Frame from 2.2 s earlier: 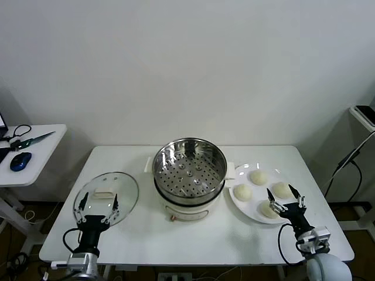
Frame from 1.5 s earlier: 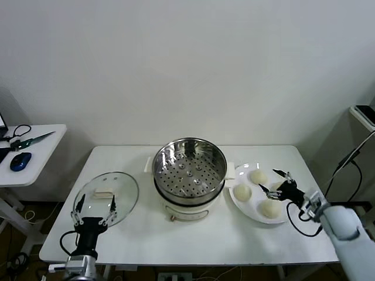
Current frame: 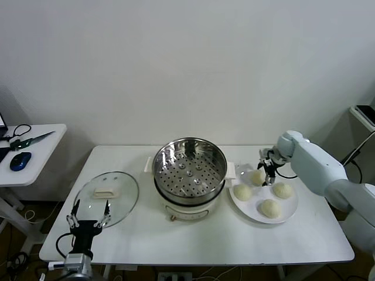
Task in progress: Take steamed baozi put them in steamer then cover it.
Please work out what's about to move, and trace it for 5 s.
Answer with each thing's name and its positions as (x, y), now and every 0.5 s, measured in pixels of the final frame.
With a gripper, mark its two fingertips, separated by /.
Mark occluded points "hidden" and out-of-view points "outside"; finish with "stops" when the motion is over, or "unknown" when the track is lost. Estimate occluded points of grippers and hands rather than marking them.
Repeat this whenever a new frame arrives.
white baozi: (258, 177) (257, 177) (258, 167) (234, 143) (205, 134) (189, 150) (189, 158) stops
robot's left gripper: (79, 199)/(107, 199) (80, 200)/(107, 200) (80, 201)/(108, 202) (81, 201)/(108, 202) (79, 203)/(107, 204) (76, 204)/(104, 205) (77, 205)/(105, 205) (76, 204)/(105, 205) (78, 203)/(106, 204) (80, 203)/(109, 203) (78, 207)/(106, 207)
robot's right gripper: (259, 171)/(263, 188) (259, 172)/(262, 186) (256, 159)/(261, 173) (228, 126)/(239, 139) (187, 135)/(204, 141) (183, 155)/(200, 156) (182, 160)/(201, 161) (183, 151)/(204, 152) (212, 130)/(229, 144) (248, 159)/(257, 179) (250, 180)/(256, 199)

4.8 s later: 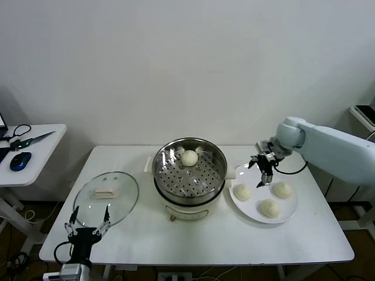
white baozi: (243, 192) (243, 192) (242, 192) (243, 182) (244, 169) (227, 161) (196, 155) (176, 158) (172, 173) stops
robot's left gripper: (78, 206)/(107, 205) (78, 208)/(106, 207) (78, 209)/(106, 208) (78, 208)/(106, 208) (80, 207)/(108, 207) (85, 206)/(113, 206) (87, 206)/(115, 207) (86, 207)/(114, 208) (86, 206)/(114, 206) stops
robot's right gripper: (251, 174)/(258, 193) (246, 184)/(251, 203) (242, 184)/(247, 202) (243, 185)/(247, 200) (246, 168)/(250, 183) (228, 129)/(230, 145) (189, 134)/(192, 150) (173, 158)/(177, 174) (172, 165)/(176, 182) (177, 154)/(182, 173) (217, 142)/(223, 162)

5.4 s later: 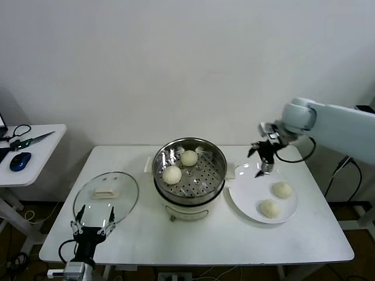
white baozi: (270, 208) (270, 208) (270, 208) (269, 207) (268, 199) (254, 169) (224, 144) (198, 170) (195, 187) stops
robot's left gripper: (85, 204)/(113, 206) (83, 209)/(111, 210) (83, 210)/(111, 211) (84, 211)/(111, 212) (84, 211)/(112, 213) (84, 210)/(112, 212) (83, 212)/(111, 214) (81, 214)/(109, 215) stops
robot's right gripper: (256, 164)/(262, 184) (270, 191)/(277, 211) (267, 198)/(274, 218) (268, 201)/(274, 219) (266, 196)/(273, 213) (248, 159)/(261, 173) (212, 144)/(230, 150) (189, 173)/(207, 172) (186, 189)/(205, 187) (184, 192)/(207, 190) (189, 172)/(212, 174)

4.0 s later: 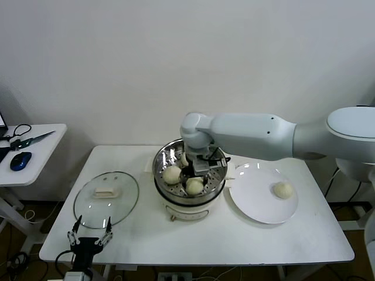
white baozi: (282, 190) (282, 190) (282, 190) (282, 190) (282, 190) (282, 190) (284, 190) (279, 181) (273, 173) (244, 150) (222, 148)
robot's left gripper: (82, 215)/(109, 216) (82, 216)/(110, 217) (82, 215)/(109, 216) (82, 214)/(109, 216) (83, 212)/(111, 213) (82, 216)/(109, 217) (83, 217)/(110, 218) (84, 218)/(111, 219) (85, 217)/(112, 219) (92, 216)/(119, 219) (98, 212)/(125, 215)
robot's right gripper: (186, 189)/(205, 187) (184, 192)/(207, 190) (189, 172)/(212, 174) (223, 143)/(237, 161) (272, 159)/(280, 179) (287, 178)/(293, 197) (283, 183)/(289, 201) (282, 184)/(287, 200) (276, 171)/(279, 186) (244, 137)/(247, 153) (213, 140)/(216, 156)

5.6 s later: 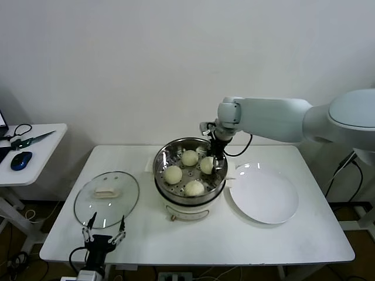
robot's left gripper: (97, 212)/(123, 215) (97, 211)/(123, 214) (96, 210)/(123, 213) (91, 208)/(118, 210) (85, 206)/(113, 208) (79, 197)/(106, 204) (91, 190)/(105, 204) (100, 186)/(105, 201) (103, 180)/(106, 194) (103, 172)/(106, 186) (105, 175)/(107, 182)
robot's right gripper: (209, 159)/(213, 174) (209, 161)/(214, 179) (208, 152)/(213, 171) (205, 126)/(204, 147) (219, 112)/(207, 129) (249, 128)/(231, 138) (275, 157)/(256, 164) (287, 176)/(267, 182) (288, 182)/(267, 188) (286, 185)/(266, 191) (284, 187)/(264, 193)

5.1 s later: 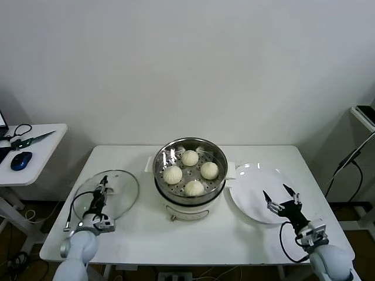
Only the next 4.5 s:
glass lid with white handle: (106, 197) (98, 192) (89, 186) (104, 177) (139, 167) (172, 163) (187, 164) (190, 167) stops
robot's left gripper: (105, 176)/(107, 181) (101, 174)/(102, 176) (89, 168)/(90, 169) (98, 153)/(99, 154) (139, 144)/(140, 146) (172, 139)/(172, 140) (187, 140)/(187, 142) (190, 144)/(190, 146) (190, 145)/(190, 147) (190, 146)/(190, 151)

